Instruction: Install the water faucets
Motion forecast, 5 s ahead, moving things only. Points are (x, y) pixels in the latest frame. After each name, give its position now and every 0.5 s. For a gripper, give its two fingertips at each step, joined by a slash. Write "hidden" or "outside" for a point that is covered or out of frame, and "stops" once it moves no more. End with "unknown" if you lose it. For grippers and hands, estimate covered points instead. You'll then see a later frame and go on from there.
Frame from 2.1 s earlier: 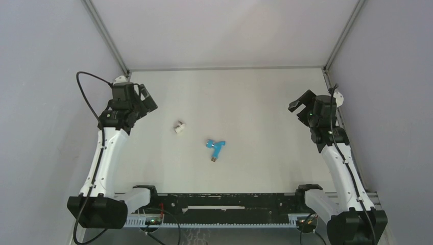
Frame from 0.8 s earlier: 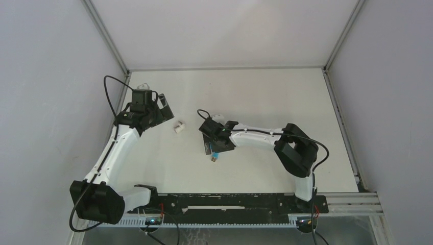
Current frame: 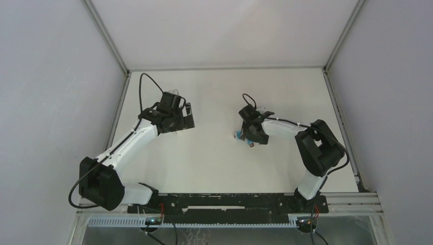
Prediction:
blue faucet: (244, 137) (244, 137) (244, 137) (244, 137) (244, 137) (244, 137) (244, 137) (244, 137) (244, 137) (247, 124) (249, 114)
white pipe fitting: (179, 127) (179, 127) (180, 127) (187, 128) (200, 126) hidden hidden (216, 136) stops
robot's left gripper: (173, 129)/(192, 125) (171, 124)/(187, 124) (173, 124)/(184, 125) (183, 127)/(191, 126) (203, 125)/(209, 122) (211, 130)/(218, 130) (205, 129)/(218, 130) (193, 111)/(209, 111) (174, 112)/(193, 109) (194, 115)/(211, 117) (225, 114)/(234, 115)
robot's right gripper: (245, 140)/(260, 143) (240, 132)/(258, 135) (244, 129)/(262, 132) (244, 128)/(262, 132) (245, 129)/(263, 133) (248, 130)/(266, 133) (249, 130)/(267, 134) (245, 137)/(264, 136) (245, 142)/(254, 141) (248, 136)/(253, 135) (254, 123)/(258, 121)

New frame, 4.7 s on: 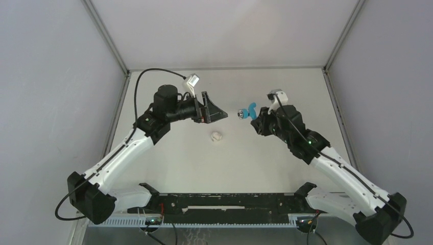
blue faucet: (250, 114) (248, 115) (244, 118) (244, 119) (237, 127) (230, 137) (228, 146) (227, 148) (232, 143) (248, 122) (258, 108)
robot's left gripper: (215, 113)/(227, 114) (234, 120)/(243, 120) (238, 119)/(245, 117) (240, 119)/(243, 118) (233, 121)/(236, 123) (222, 134)/(223, 139) (222, 140)/(222, 145) (222, 142)/(222, 147) (221, 133)/(222, 145) (217, 114)/(226, 120) (238, 114)/(242, 117)
robot's right gripper: (253, 122)/(257, 121) (251, 123)/(256, 122) (248, 126)/(253, 124) (248, 126)/(253, 125) (249, 126)/(260, 121) (243, 139)/(245, 130) (229, 152)/(228, 143) (227, 152)/(227, 147) (228, 144)/(228, 142) (248, 121)/(249, 119) (256, 110)/(257, 109)

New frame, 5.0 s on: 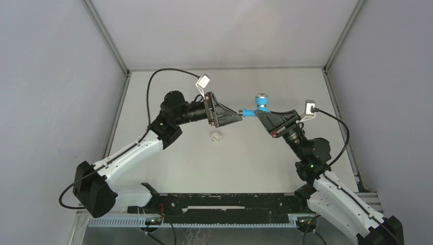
blue faucet: (258, 108) (258, 108) (259, 109) (260, 114) (259, 117) (258, 119) (259, 121) stops
robot's left gripper: (237, 114)/(242, 117) (245, 112)/(245, 115) (247, 114)/(247, 114) (246, 121)/(246, 121) (246, 121)/(246, 122) (246, 122)/(246, 123) (245, 123)/(245, 124) stops
robot's right gripper: (256, 110)/(257, 109) (256, 110)/(256, 109) (256, 110)/(256, 109) (257, 117)/(259, 114) (250, 125)/(251, 123) (248, 124)/(249, 122) (248, 129)/(249, 126) (248, 128)/(249, 124) (249, 133)/(250, 126) (248, 133)/(249, 127) (248, 129)/(248, 126)

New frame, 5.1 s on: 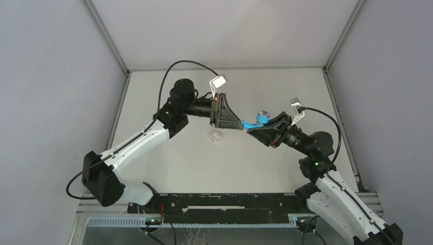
blue faucet: (257, 122) (265, 119) (271, 118) (271, 119) (271, 120) (271, 121) (268, 121) (267, 121) (265, 123) (254, 133) (241, 140)
white pipe fitting: (216, 136) (216, 136) (216, 136) (216, 136) (215, 137) (214, 137) (213, 137) (213, 137) (213, 135) (212, 125) (209, 122)
robot's left gripper: (244, 126)/(244, 127) (223, 108)/(235, 111) (205, 129)/(223, 129) (205, 141)/(221, 133) (207, 143)/(217, 138) (209, 142)/(218, 138) (208, 140)/(218, 138) (208, 140)/(217, 138) (210, 139)/(217, 137) (209, 112)/(214, 111) (213, 124)/(214, 122)
robot's right gripper: (247, 129)/(248, 126) (255, 124)/(257, 122) (264, 124)/(268, 123) (264, 124)/(268, 124) (263, 126)/(267, 125) (263, 126)/(267, 126) (261, 127)/(265, 126) (260, 127)/(264, 126) (259, 127)/(263, 126) (251, 135)/(254, 131) (235, 140)/(237, 134)

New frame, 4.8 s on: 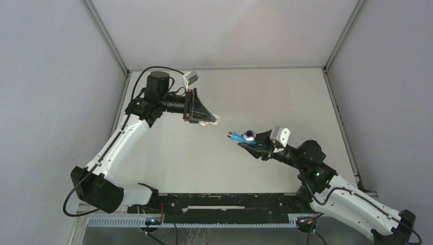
blue faucet: (244, 138) (236, 143) (231, 146) (229, 149) (228, 151) (228, 152) (229, 153) (232, 150) (234, 150) (235, 150) (237, 148)
white pipe fitting: (210, 120) (208, 126) (207, 130) (207, 133) (207, 135) (208, 136) (208, 138) (210, 138) stops
robot's left gripper: (213, 121)/(215, 120) (212, 128)/(212, 125) (212, 131)/(212, 127) (212, 135)/(213, 131) (213, 138)/(214, 133) (213, 139)/(214, 135) (213, 141)/(214, 138) (215, 140)/(215, 138) stops
robot's right gripper: (238, 142)/(241, 136) (231, 139)/(234, 133) (228, 142)/(231, 138) (229, 142)/(230, 139) (225, 145)/(227, 142) (225, 146)/(227, 143) (224, 149)/(227, 144) (224, 148)/(227, 141) stops

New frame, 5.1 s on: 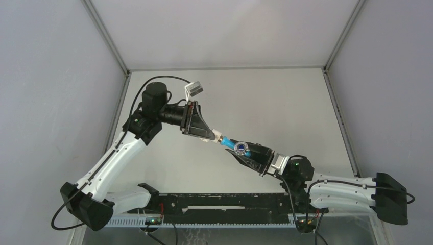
blue faucet: (237, 148) (238, 143) (239, 135) (237, 124) (227, 113) stops
white pipe fitting: (212, 136) (213, 134) (213, 134) (213, 134) (217, 136) (217, 132) (216, 132) (215, 131) hidden hidden (212, 126)
robot's left gripper: (216, 138)/(216, 138) (217, 137)/(216, 138) (219, 133)/(217, 136) (217, 133)/(216, 138) (220, 134)/(221, 140) (218, 129)/(221, 134) (216, 130)/(221, 135) (211, 127)/(217, 133) (210, 125)/(216, 131) (210, 124)/(217, 130) (209, 121)/(215, 127)
robot's right gripper: (226, 146)/(229, 140) (227, 145)/(230, 138) (229, 139)/(230, 132) (226, 131)/(226, 125) (217, 119)/(217, 116) (218, 114)/(220, 113) (217, 116)/(221, 117) (218, 119)/(222, 121) (214, 121)/(221, 124) (212, 121)/(223, 124) (216, 120)/(229, 124)

